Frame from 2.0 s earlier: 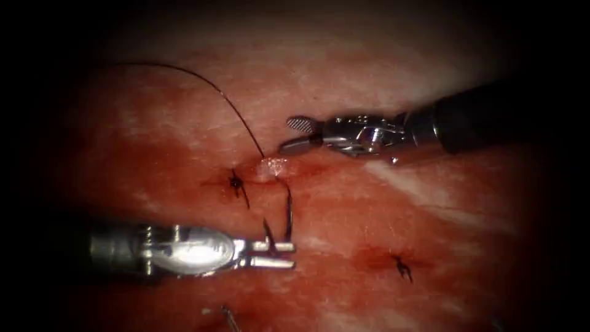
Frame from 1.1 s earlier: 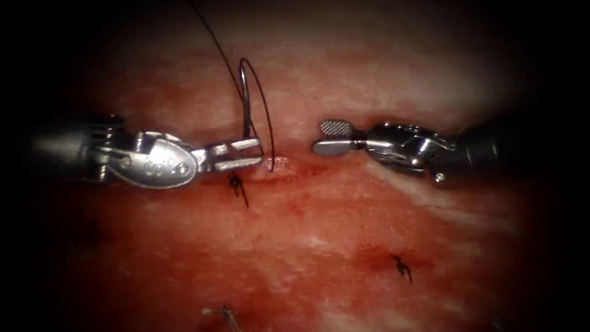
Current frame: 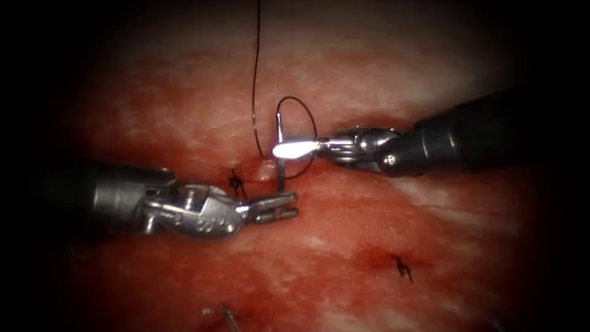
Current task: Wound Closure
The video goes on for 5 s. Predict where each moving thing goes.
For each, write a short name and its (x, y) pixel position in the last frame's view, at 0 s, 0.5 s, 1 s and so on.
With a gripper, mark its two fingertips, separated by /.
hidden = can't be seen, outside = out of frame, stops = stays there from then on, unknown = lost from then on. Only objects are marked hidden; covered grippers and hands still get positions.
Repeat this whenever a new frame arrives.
curved suture needle: (280, 161) (285, 165) (289, 169) (294, 174) (295, 184) (291, 178) (280, 169) (276, 158) (272, 153) (268, 158) (264, 162)
black suture thread: (275, 100) (271, 98) (268, 96) (264, 94) (259, 94) (259, 93) (256, 89) (253, 91) (252, 93) (253, 96) (255, 98)
left gripper: (297, 196)/(299, 212) (287, 195)/(289, 222) (277, 194)/(280, 233) (269, 191)/(272, 230) (270, 179)/(270, 185) (267, 171)/(267, 176) (264, 172)/(263, 176) (260, 177)/(259, 181) (258, 183)/(256, 188) (257, 192)/(255, 196) (257, 203)/(254, 207)
right gripper: (275, 147)/(274, 151) (276, 142)/(275, 147) (277, 137)/(276, 143) (277, 134)/(276, 141) (277, 135)/(276, 146) (274, 125)/(273, 136) (264, 116)/(263, 127) (261, 106)/(259, 117) (258, 102)/(256, 114) (255, 108)/(253, 120) (252, 113)/(251, 126)

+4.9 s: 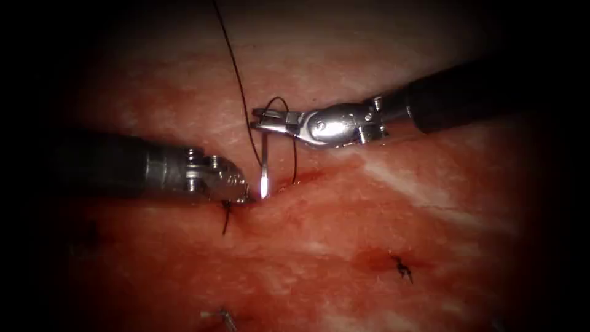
left gripper: (256, 198)/(254, 202) (260, 221)/(258, 226) (263, 234)/(262, 240) (267, 235)/(266, 240) (266, 234)/(265, 240) (262, 233)/(260, 238) (263, 234)/(261, 239) (268, 237)/(266, 242) (270, 236)/(268, 241) (268, 236)/(266, 241) (265, 239)/(264, 243)
right gripper: (253, 113)/(251, 125) (251, 117)/(250, 129) (251, 119)/(249, 131) (251, 116)/(250, 128) (249, 116)/(248, 127) (246, 117)/(244, 128) (245, 115)/(243, 126) (245, 111)/(243, 122) (245, 108)/(243, 118) (241, 117)/(240, 126) (240, 128)/(238, 134)

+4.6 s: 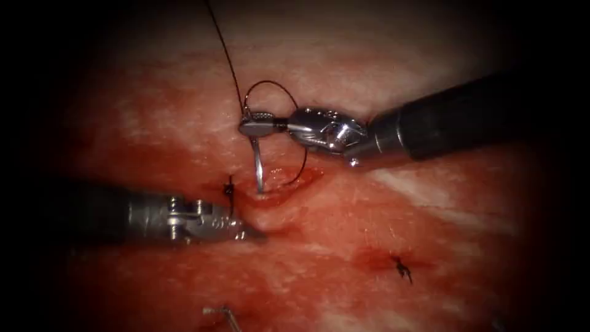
curved suture needle: (256, 163) (256, 168) (258, 173) (261, 178) (263, 183) (260, 194) (255, 212) (253, 227) (258, 192) (259, 188) (260, 184)
black suture thread: (257, 96) (262, 98) (268, 100) (273, 102) (278, 105) (275, 106) (274, 109) (257, 112) (272, 101) stops
left gripper: (267, 236)/(265, 241) (265, 240)/(263, 244) (263, 243)/(261, 247) (262, 246)/(260, 249) (259, 247)/(258, 251) (259, 243)/(257, 247) (260, 236)/(258, 242) (263, 230)/(261, 235) (247, 228)/(248, 242) (255, 222)/(256, 237) (263, 216)/(265, 233)
right gripper: (241, 120)/(239, 128) (239, 130)/(238, 136) (240, 139)/(240, 144) (244, 147)/(244, 152) (247, 154)/(246, 158) (248, 169)/(247, 174) (248, 192)/(248, 196) (244, 176)/(245, 182) (265, 172)/(264, 198) (276, 166)/(273, 196) (287, 160)/(283, 193)

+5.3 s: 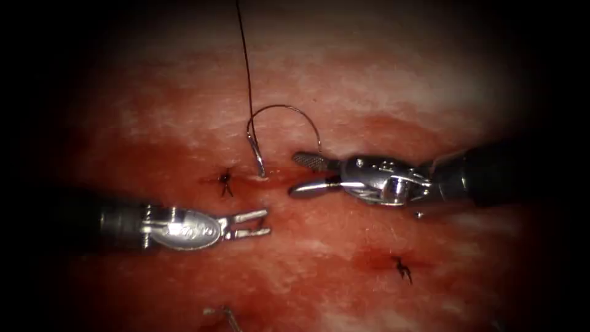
curved suture needle: (261, 182) (264, 184) (263, 185) (260, 201) (254, 232) (234, 210) (203, 169) (198, 170) (206, 191) (207, 196) (207, 190)
black suture thread: (272, 100) (268, 103) (276, 104) (272, 104) (264, 105) (242, 97) (238, 103) (236, 103) (243, 106) stops
left gripper: (267, 213)/(270, 231) (269, 203)/(270, 216) (267, 194)/(267, 205) (261, 212)/(260, 223) (251, 250)/(246, 261) (230, 243)/(227, 263) (200, 216)/(199, 237) (194, 223)/(194, 243) (202, 246)/(203, 267) (204, 249)/(205, 271) (205, 242)/(205, 263)
right gripper: (293, 157)/(289, 192) (288, 167)/(284, 205) (272, 190)/(270, 230) (260, 198)/(257, 238) (265, 193)/(262, 231) (263, 192)/(261, 230) (273, 187)/(270, 226) (269, 179)/(265, 218) (254, 172)/(249, 209) (254, 177)/(248, 213) (263, 185)/(256, 222)

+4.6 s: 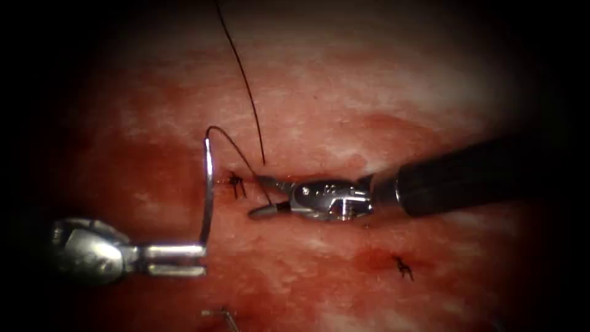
curved suture needle: (207, 196) (206, 189) (201, 189) (177, 193) (145, 196) (101, 193) (105, 190) (105, 171) (97, 163) (88, 161) (78, 155)
black suture thread: (242, 109) (243, 109) (241, 110) (233, 124) (221, 136) (201, 124) (205, 121) (208, 141) (214, 124) (213, 100) (206, 96)
left gripper: (205, 249)/(206, 270) (205, 241)/(205, 261) (198, 240)/(197, 261) (174, 242)/(175, 261) (143, 243)/(144, 261) (98, 238)/(99, 256) (103, 235)/(104, 252) (102, 213)/(103, 230) (93, 201)/(94, 217) (83, 197)/(85, 213) (73, 189)/(75, 205)
right gripper: (255, 178)/(249, 215) (265, 187)/(258, 224) (260, 202)/(258, 215) (252, 231)/(251, 240) (248, 243)/(245, 259) (266, 187)/(261, 229) (264, 196)/(261, 227) (254, 258)/(253, 268) (260, 247)/(256, 279) (274, 215)/(268, 261) (282, 210)/(277, 255)

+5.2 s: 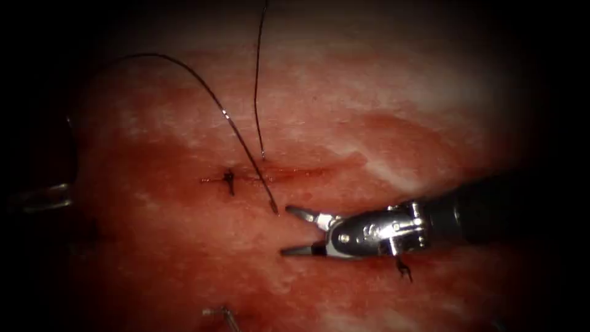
curved suture needle: (74, 152) (78, 149) (83, 145) (83, 144) (75, 136) (71, 133) (71, 132) (74, 131) stops
black suture thread: (203, 95) (208, 120) (213, 144) (260, 104) (283, 89) (275, 88) (267, 88) (267, 90) (267, 91) (274, 94) (291, 99)
left gripper: (69, 186)/(71, 202) (75, 181)/(76, 197) (80, 176)/(82, 191) (80, 175)/(81, 190) (71, 166)/(73, 180) (67, 163)/(69, 177) (67, 162)/(68, 176) (69, 161)/(71, 175) stops
right gripper: (286, 208)/(280, 253) (272, 249)/(269, 277) (259, 289)/(258, 302) (257, 286)/(255, 327) (301, 237)/(292, 283) (307, 212)/(297, 255) (299, 207)/(290, 245) (287, 219)/(281, 245) (275, 231)/(271, 246) (271, 242)/(268, 257) (281, 252)/(275, 285)

